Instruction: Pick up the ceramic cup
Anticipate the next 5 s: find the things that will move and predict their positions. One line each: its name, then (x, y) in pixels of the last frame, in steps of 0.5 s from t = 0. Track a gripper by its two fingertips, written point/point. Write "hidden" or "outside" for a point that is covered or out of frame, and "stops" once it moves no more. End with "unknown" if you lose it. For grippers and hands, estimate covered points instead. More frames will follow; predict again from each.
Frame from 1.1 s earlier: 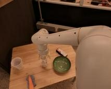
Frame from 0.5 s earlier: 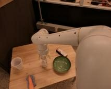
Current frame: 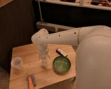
robot's right gripper: (39, 58)/(50, 57) (39, 58)/(50, 57) (39, 58)/(50, 57) (39, 58)/(50, 57) (39, 58)/(50, 57) (39, 58)/(50, 57) (39, 57)/(50, 56) (34, 47)/(45, 45) (19, 39)/(31, 36) (13, 45)/(25, 42) (13, 56)/(24, 50)

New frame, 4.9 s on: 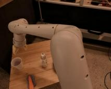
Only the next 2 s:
white ceramic cup: (17, 63) (17, 63) (18, 63) (20, 62) (20, 62)
robot's right gripper: (14, 53)/(25, 49) (13, 59)/(23, 53) (16, 60)/(25, 54) (19, 63)/(25, 58) (23, 58)/(24, 57)

